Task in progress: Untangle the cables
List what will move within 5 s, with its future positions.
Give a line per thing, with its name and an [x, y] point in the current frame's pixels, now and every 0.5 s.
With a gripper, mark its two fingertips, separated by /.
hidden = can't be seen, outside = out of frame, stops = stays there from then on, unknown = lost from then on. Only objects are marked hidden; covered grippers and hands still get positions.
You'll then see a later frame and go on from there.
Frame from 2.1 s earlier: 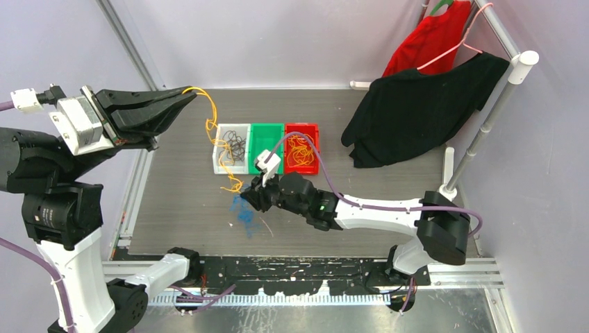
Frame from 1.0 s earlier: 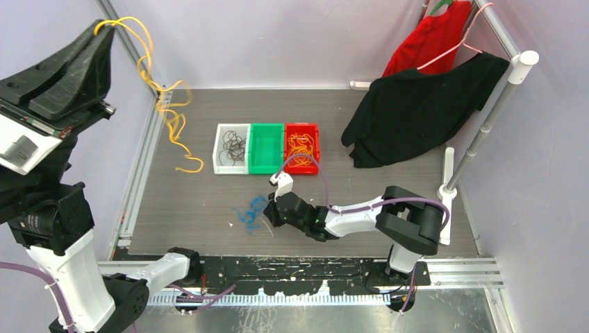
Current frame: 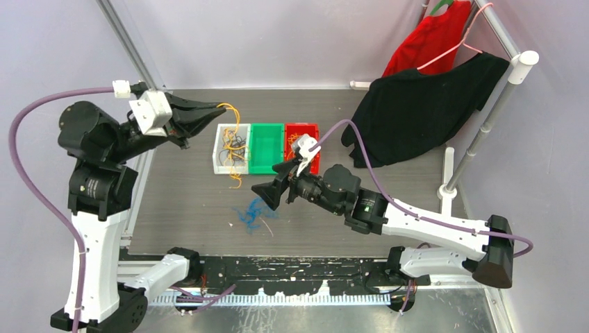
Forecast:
orange cable: [234, 143] [244, 142] [267, 118] [296, 130] [302, 147] [303, 150] stops
robot's left gripper: [225, 105]/[225, 106] [226, 116]/[227, 117] [222, 119]/[234, 141] [216, 147]/[231, 172] [215, 148]/[229, 173] [215, 148]/[229, 173] [216, 148]/[228, 171] [216, 148]/[227, 171] [216, 147]/[227, 170] [216, 147]/[227, 170] [221, 164]/[232, 187]
robot's right gripper: [252, 186]/[271, 167] [229, 167]/[248, 149] [276, 117]/[276, 117] [304, 131]/[304, 131] [314, 139]/[314, 139] [308, 142]/[308, 142] [300, 141]/[300, 141] [298, 150]/[311, 148] [295, 133]/[304, 132] [303, 147]/[304, 146] [297, 144]/[310, 143]

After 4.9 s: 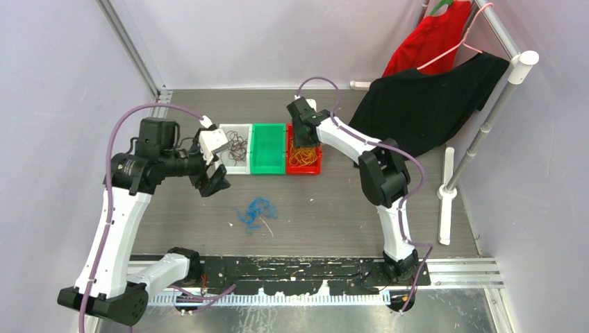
blue cable: [260, 212] [260, 212] [260, 212] [259, 212] [259, 211] [258, 211] [256, 208] [254, 203] [247, 206] [242, 203] [240, 193]
blue cable: [256, 212] [256, 212] [256, 212] [255, 212] [255, 212] [255, 212] [253, 207] [252, 202] [245, 205] [240, 200] [237, 190]
blue cable: [253, 216] [253, 216] [253, 216] [253, 216] [253, 215] [253, 216] [252, 212] [252, 205] [245, 208] [241, 204] [239, 195]
robot's left gripper: [219, 160]/[231, 184] [230, 179]/[239, 194] [228, 180]/[235, 189] [226, 173]/[234, 183] [228, 175]/[234, 184] [228, 173]/[234, 183] [227, 171]/[234, 181] [230, 176]/[236, 185] [232, 175]/[237, 187] [236, 182]/[236, 183] [232, 172]/[232, 173]
robot's right gripper: [299, 147]/[310, 146] [295, 137]/[309, 136] [262, 195]/[272, 190] [257, 200]/[262, 197] [257, 192]/[257, 192] [254, 199]/[262, 193] [260, 193]/[260, 193] [252, 178]/[252, 177] [241, 180]/[241, 180] [235, 180]/[236, 180] [243, 178]/[253, 171]

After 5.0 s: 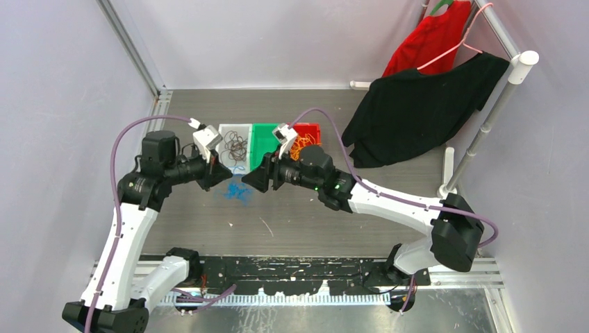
blue cable: [240, 192] [239, 190] [241, 188] [247, 190] [263, 191] [278, 195] [279, 206] [267, 208] [261, 209] [258, 207] [255, 198]
blue cable: [237, 190] [236, 187] [236, 185] [236, 184] [237, 167] [214, 135] [151, 76] [190, 127] [212, 160] [216, 160] [206, 161]
blue cable: [238, 194] [237, 194] [236, 193] [239, 195] [243, 179] [231, 160] [154, 115] [201, 164] [219, 189] [235, 192] [214, 191]
robot's left gripper: [232, 172]/[232, 173] [233, 170]/[234, 171] [237, 174]/[238, 174] [237, 170]/[237, 170] [227, 151]/[227, 151] [189, 104]/[190, 105] [129, 32]/[131, 33] [187, 107]/[188, 108] [206, 134]/[207, 135] [201, 132]/[201, 133] [198, 132]/[199, 133]
robot's right gripper: [242, 179]/[252, 171] [237, 173]/[249, 165] [235, 167]/[247, 162] [255, 182]/[266, 178] [267, 187]/[274, 186] [275, 192]/[275, 192] [278, 202]/[281, 201] [263, 195]/[267, 194] [259, 181]/[276, 172] [270, 212]/[283, 206] [270, 195]/[271, 195]

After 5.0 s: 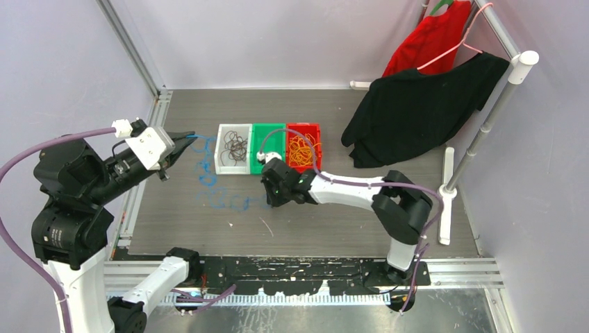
blue cable: [254, 202] [272, 144] [269, 149] stops
blue cable: [205, 161] [211, 163] [214, 164] [214, 168] [216, 173] [217, 175] [227, 175] [220, 171] [221, 171] [227, 166] [224, 165]
blue cable: [213, 191] [225, 190] [230, 191] [225, 195] [221, 199] [220, 199] [245, 199] [220, 192] [217, 211] [226, 206] [226, 200]
robot's left gripper: [198, 131]/[199, 132] [200, 137]/[201, 137] [202, 139]/[202, 140] [204, 142]/[205, 143] [210, 149]/[210, 150] [211, 151]/[211, 152] [214, 160]/[214, 161] [216, 166]/[216, 167] [213, 165]/[214, 165] [207, 159]/[208, 160] [214, 154]/[214, 154]
robot's right gripper: [270, 200]/[270, 200] [276, 136]/[277, 135] [273, 139]/[275, 139] [260, 138]/[271, 135] [250, 144]/[265, 133] [223, 167]/[237, 146] [215, 149]/[233, 132] [221, 144]/[232, 137] [239, 146]/[252, 139] [266, 139]/[268, 139] [238, 175]/[254, 156]

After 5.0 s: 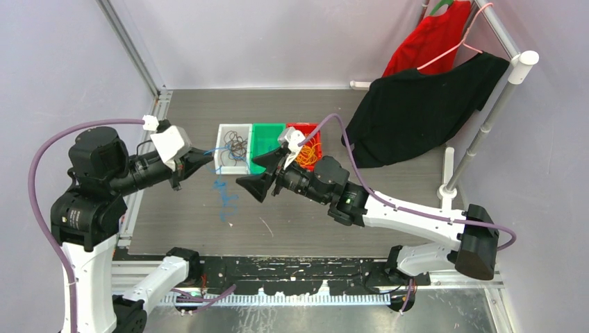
blue cable: [224, 166] [227, 164] [224, 161] [217, 151] [238, 148] [269, 145] [270, 144] [276, 126] [273, 133] [268, 145] [268, 149]
blue cable: [225, 201] [241, 200] [235, 215] [238, 228] stops
robot's left gripper: [214, 153]/[215, 154] [217, 150]/[217, 151] [216, 142]/[216, 143] [212, 132]/[212, 132] [225, 131]/[225, 132] [265, 124]/[266, 125] [274, 127]/[274, 128] [277, 106]/[278, 106] [273, 119]/[274, 119] [267, 128]/[267, 129] [268, 143]/[268, 144]
robot's right gripper: [237, 178]/[252, 158] [208, 187]/[216, 169] [210, 186]/[213, 182] [230, 200]/[233, 197] [261, 181]/[271, 177] [302, 147]/[317, 148] [314, 147]/[330, 148] [315, 148]/[331, 149] [318, 152]/[334, 153] stops

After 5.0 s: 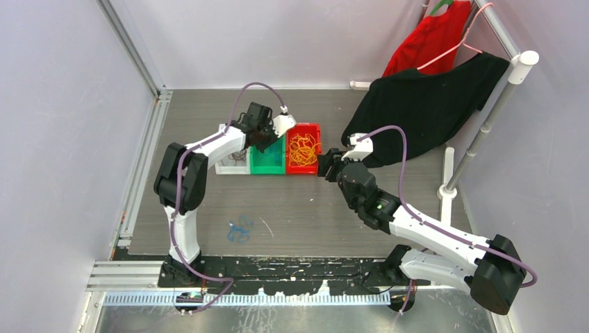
blue cable: [239, 230] [239, 230] [239, 230] [239, 230] [239, 230] [239, 228] [253, 186] [270, 148] [267, 151] stops
robot's left gripper: [268, 143]/[268, 144] [263, 142]/[270, 153] [268, 114]/[281, 133] [226, 118]/[241, 131] [181, 145]/[200, 151] [185, 148]/[202, 153] [186, 148]/[203, 152] [185, 148]/[203, 153] [184, 148]/[204, 152] [183, 148]/[204, 151] [192, 169]/[212, 167]
robot's right gripper: [320, 155]/[334, 155] [320, 155]/[335, 156] [317, 157]/[332, 156] [286, 151]/[305, 147] [241, 208]/[255, 192] [244, 221]/[247, 218] [259, 173]/[259, 172] [269, 122]/[270, 122] [266, 133]/[276, 127] [273, 125]/[299, 114] [379, 150]/[407, 161]

